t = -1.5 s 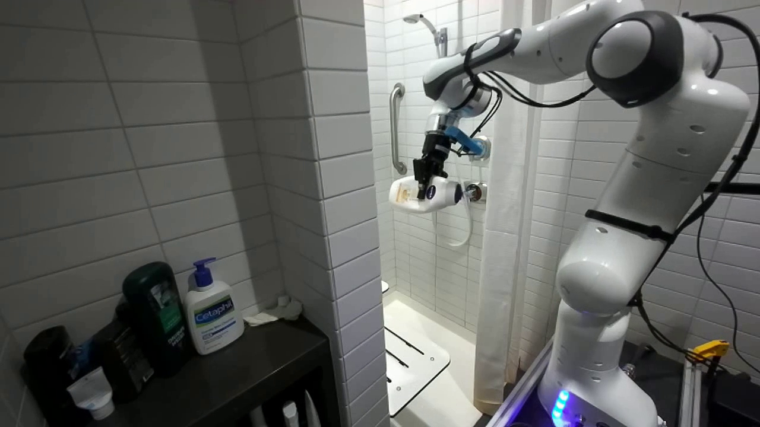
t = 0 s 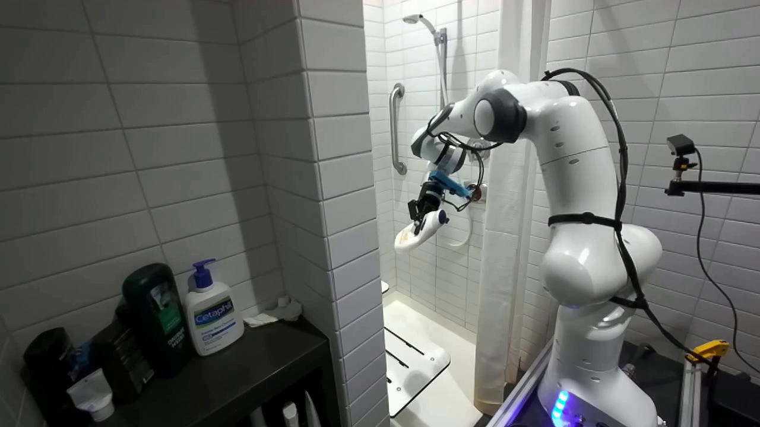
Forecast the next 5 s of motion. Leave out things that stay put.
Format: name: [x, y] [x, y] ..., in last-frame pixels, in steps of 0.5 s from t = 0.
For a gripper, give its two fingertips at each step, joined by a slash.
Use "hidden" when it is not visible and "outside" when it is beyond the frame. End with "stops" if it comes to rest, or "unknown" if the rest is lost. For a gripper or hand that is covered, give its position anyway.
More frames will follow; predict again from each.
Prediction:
white lotion bottle with blue cap: [420, 230] [420, 237] [419, 244] [418, 244] [417, 246] [415, 255] [411, 268] [409, 280] [409, 287] [413, 295] [414, 301]
gripper: [422, 237]/[417, 234] [425, 251]/[420, 249] [422, 253]/[417, 251] [420, 250]/[415, 247] [421, 249]/[416, 247] [417, 258]/[412, 256] [414, 271]/[408, 270] [411, 282]/[406, 281] [410, 288]/[405, 286] [417, 295]/[411, 294] [417, 302]/[412, 300]

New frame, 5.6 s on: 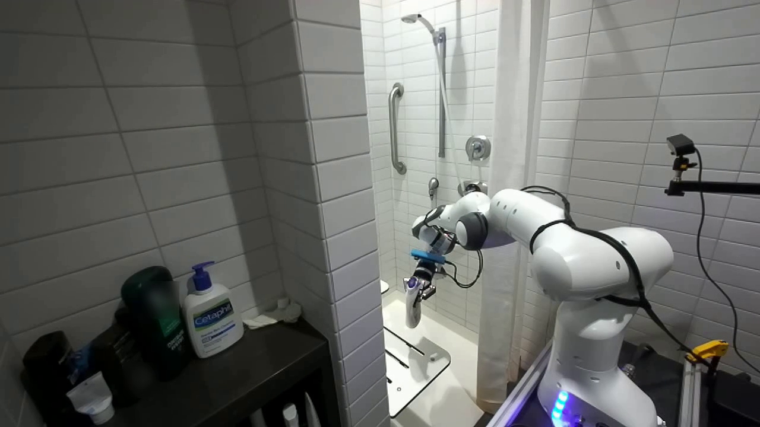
white lotion bottle with blue cap: [414, 304] [412, 307] [403, 310] [400, 310] [397, 312] [396, 313] [393, 315] [397, 316] [399, 319] [399, 325] [396, 336]
gripper: [414, 306]/[409, 304] [413, 309]/[408, 307] [403, 312]/[398, 311] [400, 312]/[395, 311] [397, 314]/[392, 313] [395, 316]/[391, 315] [391, 318]/[387, 317] [394, 319]/[390, 318] [398, 321]/[394, 320] stops

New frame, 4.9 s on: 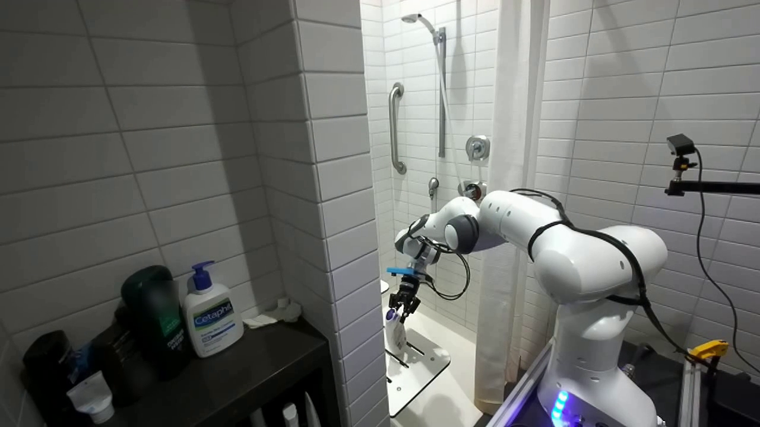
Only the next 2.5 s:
gripper: [401, 322]/[392, 320] [406, 319]/[389, 315] [405, 315]/[387, 312] [401, 303]/[382, 300] [401, 287]/[381, 285] [409, 267]/[390, 268]

